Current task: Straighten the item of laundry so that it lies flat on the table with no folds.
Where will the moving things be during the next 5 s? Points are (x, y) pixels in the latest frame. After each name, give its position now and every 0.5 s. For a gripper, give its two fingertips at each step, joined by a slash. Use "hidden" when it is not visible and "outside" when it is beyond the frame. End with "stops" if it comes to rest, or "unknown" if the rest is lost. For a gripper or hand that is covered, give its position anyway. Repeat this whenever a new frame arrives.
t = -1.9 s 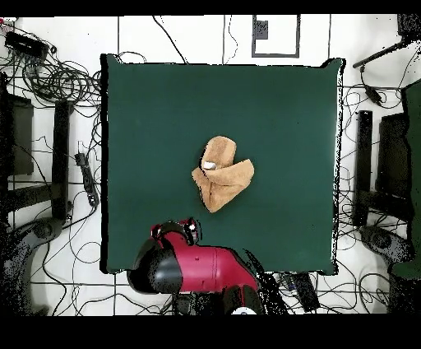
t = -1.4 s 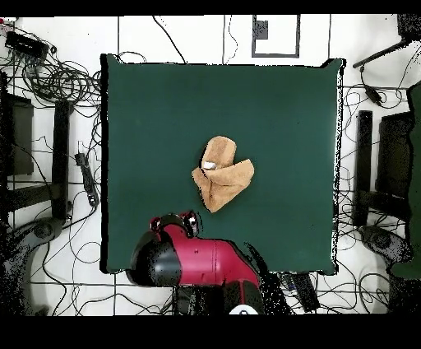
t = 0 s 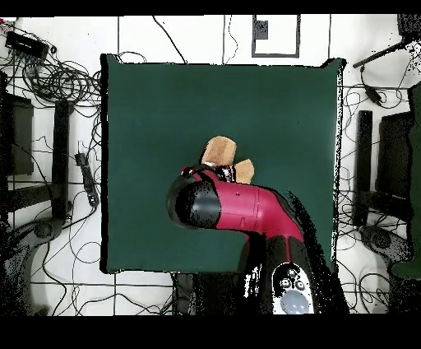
gripper: (206, 167)/(221, 167) (222, 169)/(237, 171) (235, 171)/(249, 176) (236, 176)/(248, 182) (224, 180)/(236, 186) (216, 181)/(228, 187) (207, 172)/(220, 178) (211, 163)/(223, 169) (208, 163)/(220, 169) (202, 170)/(214, 175) (209, 174)/(221, 179)

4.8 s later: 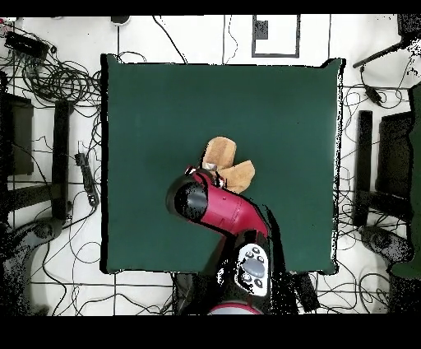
gripper: (204, 171)/(217, 176) (210, 176)/(222, 182) (190, 181)/(202, 186) (188, 185)/(200, 191) (204, 185)/(215, 191) (205, 183)/(216, 190) (205, 177)/(217, 183) (212, 153)/(225, 160) (214, 138)/(227, 145) (194, 150)/(207, 156) (198, 154)/(211, 160)

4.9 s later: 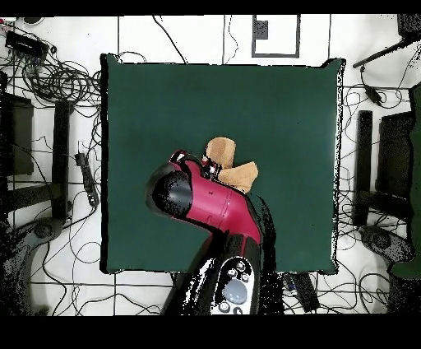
tan towel: (223, 174) (223, 174) (223, 174) (223, 174) (223, 174) (223, 174) (224, 175) (224, 175) (227, 175) (234, 173) (241, 171)
gripper: (196, 154)/(209, 160) (207, 158)/(220, 164) (205, 163)/(218, 168) (203, 163)/(215, 169) (202, 165)/(214, 170) (202, 172)/(214, 177) (204, 179)/(215, 184) (204, 179)/(216, 183) (208, 178)/(220, 183) (223, 174)/(235, 179) (235, 169)/(247, 173)

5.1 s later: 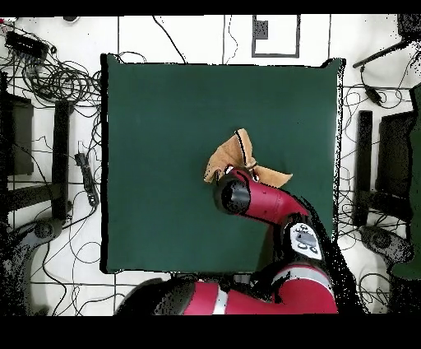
tan towel: (243, 170) (245, 166) (245, 163) (244, 162) (245, 162) (245, 162) (245, 162) (242, 163) (237, 164) stops
gripper: (240, 167)/(251, 171) (259, 155)/(271, 159) (260, 147)/(273, 151) (247, 140)/(260, 143) (228, 130)/(242, 132) (225, 129)/(240, 131) (225, 151)/(238, 154) (209, 170)/(221, 172) stops

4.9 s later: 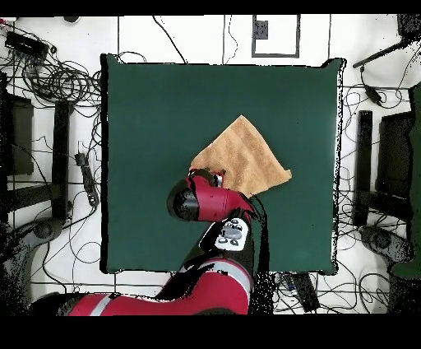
tan towel: (237, 163) (227, 162) (219, 161) stops
gripper: (208, 169)/(220, 171) (196, 167)/(208, 169) (181, 165)/(193, 167) (175, 162)/(187, 164) (184, 161)/(196, 164) (198, 159)/(210, 162) (225, 153)/(238, 156) (232, 156)/(245, 159) (229, 168)/(242, 170) (229, 171)/(241, 173) (225, 167)/(237, 168)

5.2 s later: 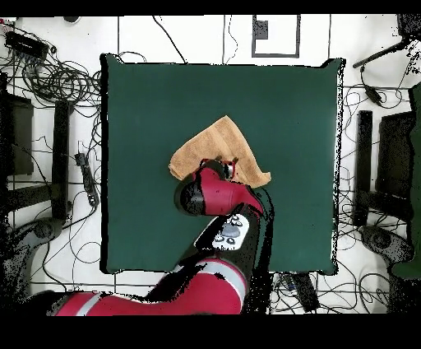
gripper: (221, 154)/(233, 155) (218, 135)/(230, 137) (219, 136)/(231, 138) (219, 145)/(231, 147) (218, 143)/(230, 145) (218, 141)/(230, 144) (209, 136)/(220, 139) (185, 136)/(196, 139) (187, 133)/(199, 140) (220, 151)/(232, 159) (191, 171)/(204, 176)

